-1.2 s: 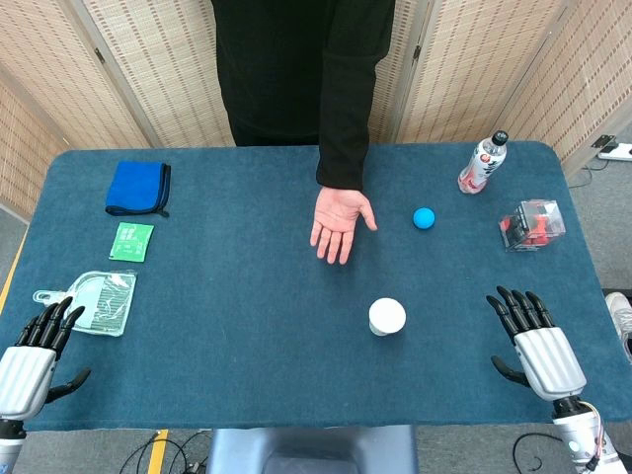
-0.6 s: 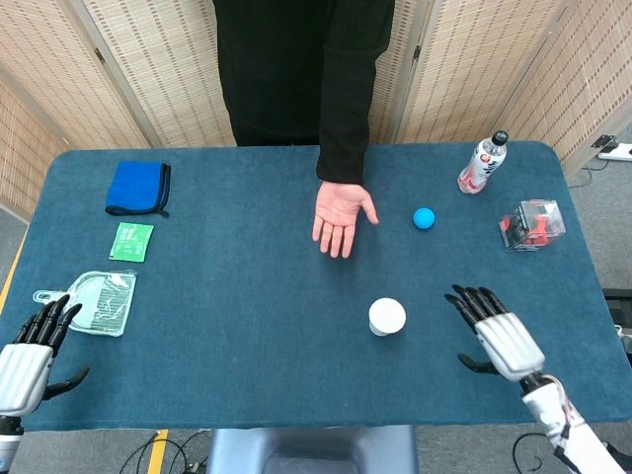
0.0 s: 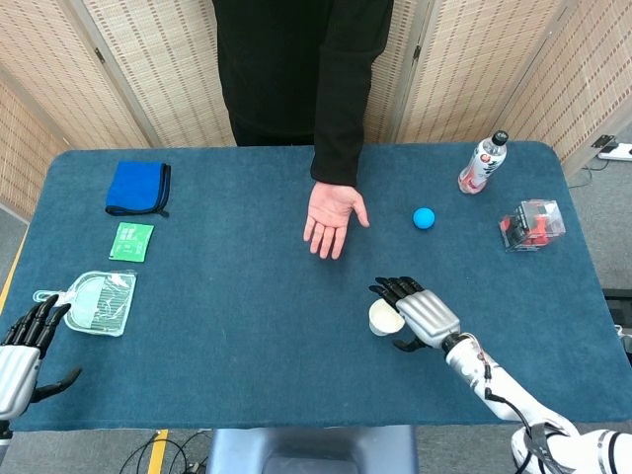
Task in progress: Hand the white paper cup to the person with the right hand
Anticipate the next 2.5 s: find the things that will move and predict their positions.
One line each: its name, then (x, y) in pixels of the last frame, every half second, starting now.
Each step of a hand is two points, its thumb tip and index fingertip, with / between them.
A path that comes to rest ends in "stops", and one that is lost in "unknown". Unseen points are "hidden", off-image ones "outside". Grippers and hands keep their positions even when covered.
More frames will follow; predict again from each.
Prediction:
white paper cup: (387, 317) (386, 317) (373, 304) (339, 248) (323, 222) (327, 220)
left robot hand: (80, 369)/(69, 305) (73, 366)/(58, 303) (71, 366)/(55, 301) (69, 362)/(53, 297) stops
right robot hand: (394, 342)/(369, 287) (380, 334)/(360, 290) (369, 315)/(353, 288) (333, 262)/(319, 229) (316, 248)/(299, 198) (357, 276)/(336, 212)
person's hand: (367, 225)/(335, 258) (367, 229)/(334, 261) (366, 231)/(335, 264) (363, 236)/(334, 270) (358, 237)/(329, 262) (353, 236)/(326, 252)

